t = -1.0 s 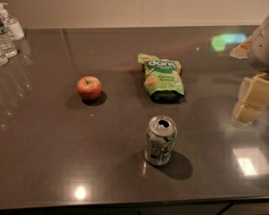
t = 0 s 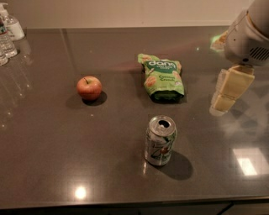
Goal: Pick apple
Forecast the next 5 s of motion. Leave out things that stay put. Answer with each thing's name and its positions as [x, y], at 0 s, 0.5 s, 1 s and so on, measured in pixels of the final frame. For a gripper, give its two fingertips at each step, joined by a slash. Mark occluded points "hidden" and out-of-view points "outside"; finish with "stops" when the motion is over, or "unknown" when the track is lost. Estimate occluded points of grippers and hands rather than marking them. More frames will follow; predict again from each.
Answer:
robot gripper: [216, 113]/[212, 47] [189, 104]/[186, 45] [161, 100]/[159, 47] [141, 98]/[140, 50] [126, 99]/[126, 54] [113, 101]/[113, 58] [103, 103]/[102, 60] [97, 105]/[95, 65] [92, 107]/[90, 70] [91, 103]/[89, 73] [90, 99]/[88, 76]

